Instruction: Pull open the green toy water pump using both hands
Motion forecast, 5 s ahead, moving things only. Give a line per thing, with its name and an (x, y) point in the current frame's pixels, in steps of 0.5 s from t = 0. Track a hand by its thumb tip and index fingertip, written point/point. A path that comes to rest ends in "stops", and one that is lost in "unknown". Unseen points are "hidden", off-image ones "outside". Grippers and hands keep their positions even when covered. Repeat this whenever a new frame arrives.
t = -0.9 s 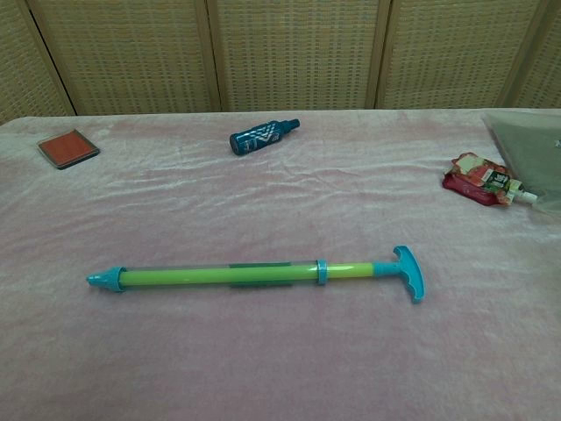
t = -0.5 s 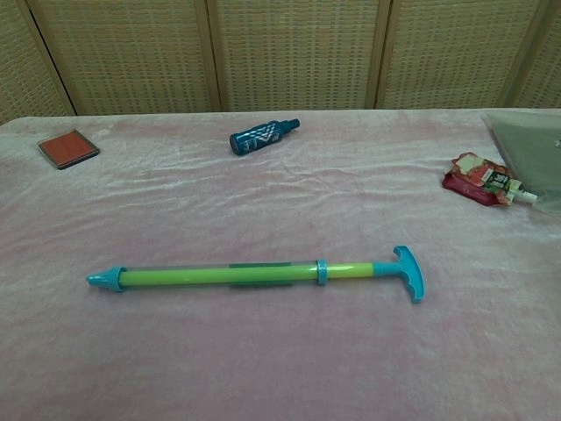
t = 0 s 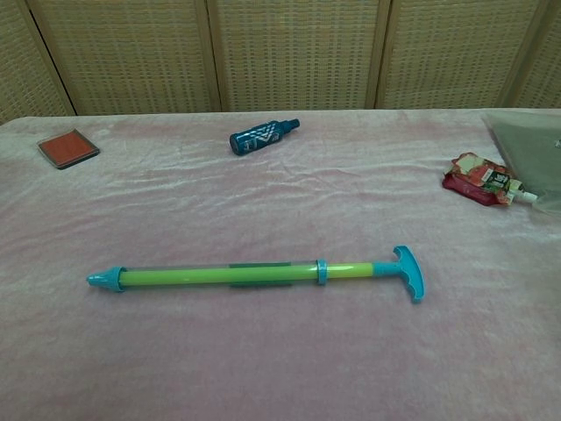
green toy water pump: (258, 275) (258, 275) (258, 275) (258, 275) (258, 275) (258, 275) (251, 268) (252, 206) (248, 180) (236, 177) (224, 175)
left robot hand: outside outside outside outside outside outside outside outside outside (31, 166)/(60, 124) (78, 173)/(103, 136)
right robot hand: outside (559, 215)/(519, 118) (433, 288)/(414, 233) (377, 300)/(363, 266) (363, 290)/(351, 256) (366, 289)/(358, 261) (366, 277)/(364, 261) (372, 218)/(370, 202) (370, 193)/(368, 176) (360, 192)/(359, 175) (347, 188)/(346, 172)

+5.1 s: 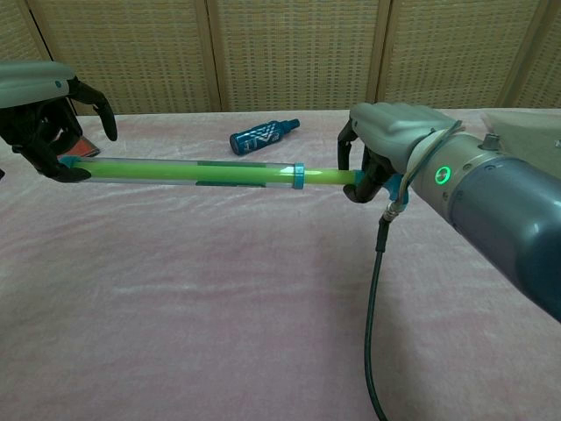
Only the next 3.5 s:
green toy water pump: (222, 175) (222, 174) (225, 168) (215, 168) (213, 166) (219, 160) (256, 203) (265, 231)
left robot hand: (89, 175)/(114, 139) (101, 192)/(122, 161) (108, 182)/(123, 164) (70, 182)/(85, 160) (20, 191)/(37, 175) (8, 188)/(25, 172) (15, 205)/(52, 141) (17, 226)/(62, 132)
right robot hand: (345, 188)/(344, 171) (345, 186)/(343, 170) (347, 174)/(346, 158) (362, 172)/(361, 156) (402, 160)/(401, 146) (422, 151)/(422, 136) (440, 189)/(427, 146) (455, 227)/(429, 146)

